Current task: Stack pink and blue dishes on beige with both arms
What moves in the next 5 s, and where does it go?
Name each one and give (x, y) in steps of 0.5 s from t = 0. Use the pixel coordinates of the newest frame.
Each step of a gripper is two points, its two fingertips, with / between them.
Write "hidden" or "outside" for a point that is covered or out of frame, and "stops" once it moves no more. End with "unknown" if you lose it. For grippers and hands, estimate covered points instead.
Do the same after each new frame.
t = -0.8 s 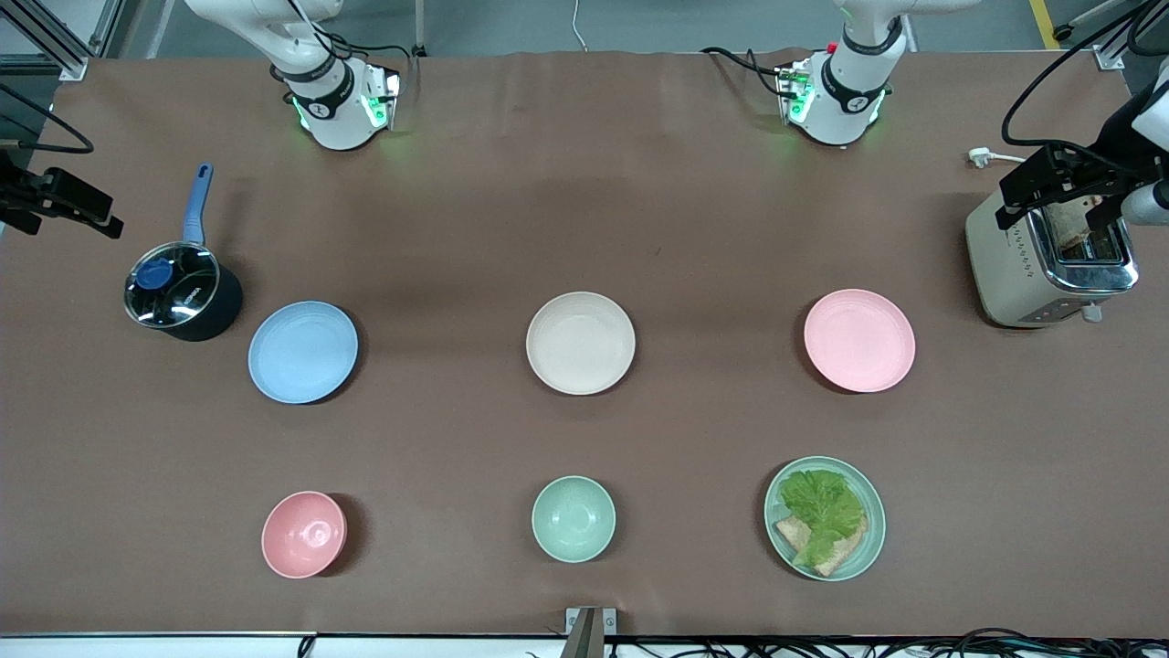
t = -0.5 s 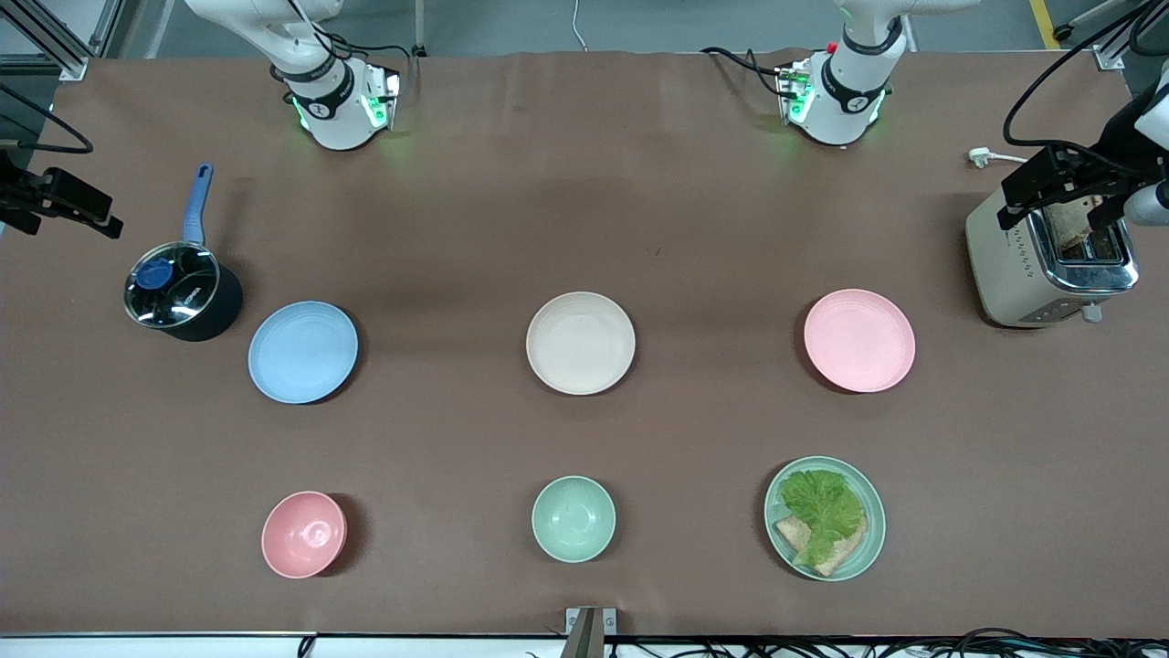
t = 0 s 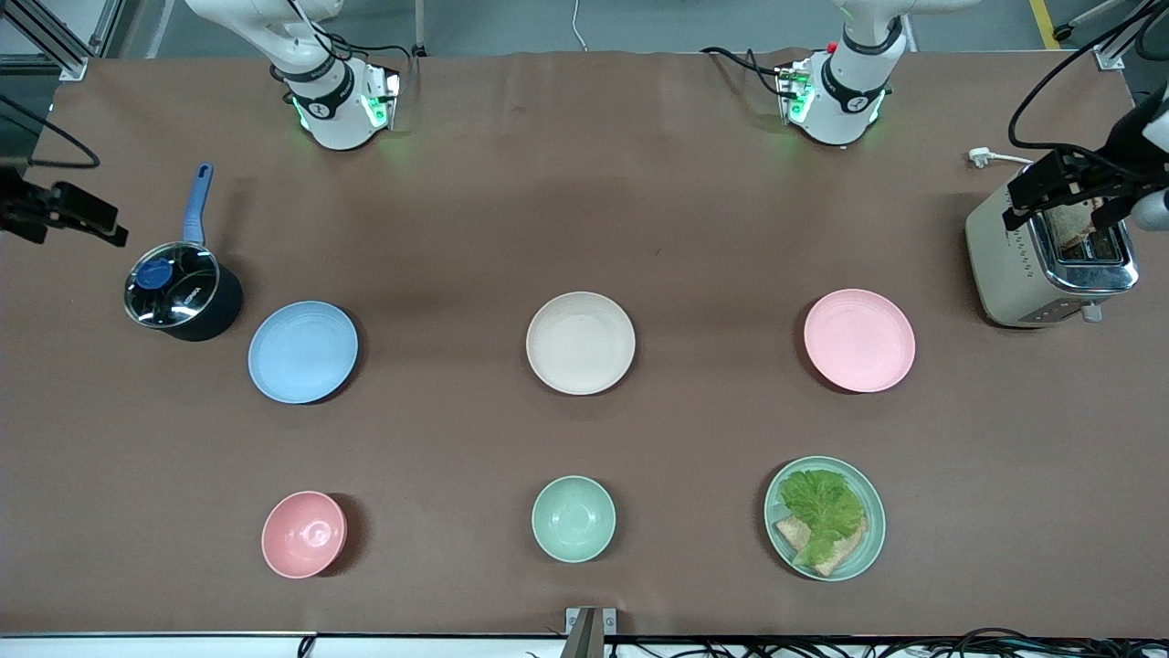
blue plate: (303, 351) (303, 351) (303, 351) (303, 351) (303, 351) (296, 350) (282, 348) (292, 348) (332, 350) (371, 352) (437, 347)
pink plate: (859, 340) (859, 340) (859, 340) (859, 340) (859, 340) (837, 336) (794, 328) (739, 326) (670, 333) (601, 339) (585, 340)
robot's left gripper: (1010, 225)/(1091, 225) (995, 292)/(1058, 297) (927, 346)/(978, 357) (904, 359)/(945, 370) (888, 354)/(913, 362) (901, 356)/(905, 357) (906, 352)/(909, 353) (764, 320)/(767, 321) (672, 325)/(675, 326) (639, 338)/(644, 338) (621, 351)/(646, 353)
robot's right gripper: (49, 238)/(123, 241) (96, 302)/(155, 305) (188, 341)/(232, 340) (227, 352)/(261, 350) (252, 349)/(273, 349) (267, 349)/(268, 349) (233, 343)/(234, 343) (241, 337)/(243, 338) (297, 334)/(299, 334) (311, 335)/(314, 335) (367, 331)/(369, 332)

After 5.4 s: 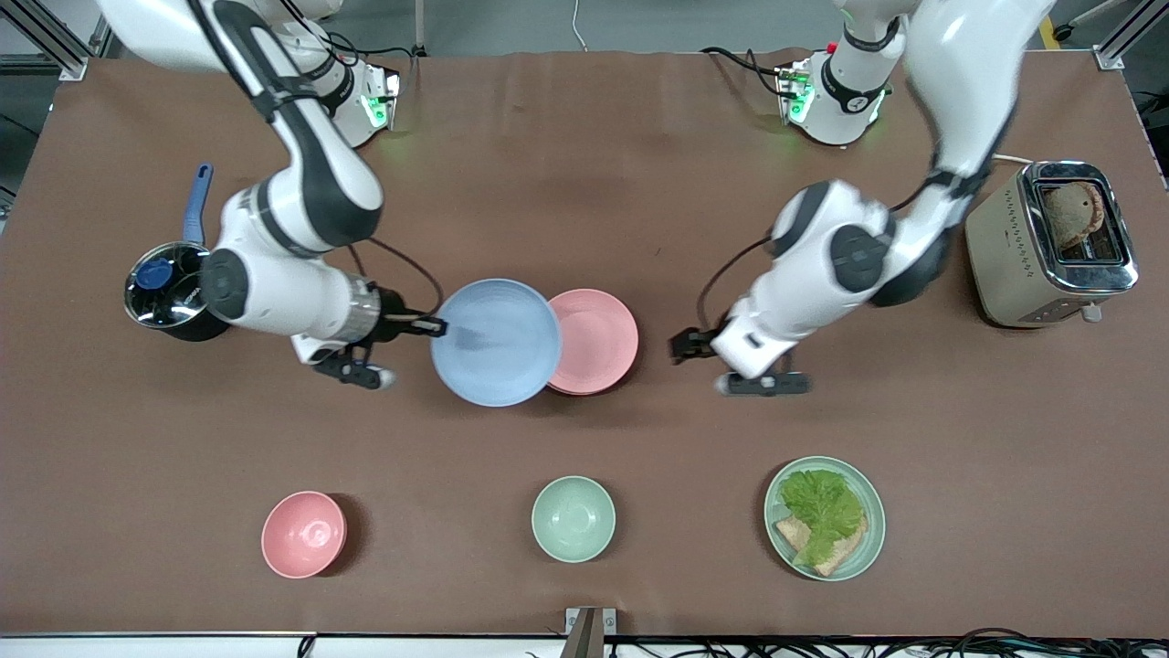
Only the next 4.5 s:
blue plate: (497, 342) (560, 336) (587, 336) (587, 332) (581, 330) stops
robot's left gripper: (675, 358)/(726, 359) (842, 359)/(902, 353) (973, 302)/(1047, 300) (1004, 223)/(1087, 221) (1041, 221)/(1126, 217) (1032, 217)/(1115, 214) (1027, 216)/(1108, 213) stops
robot's right gripper: (440, 327)/(442, 328) (513, 322)/(515, 323) (541, 325)/(544, 325) (541, 317)/(544, 317) (524, 319)/(527, 319) (522, 318)/(533, 320) (474, 328)/(518, 331) (241, 306)/(304, 319) (71, 241)/(146, 254) (32, 214)/(105, 226)

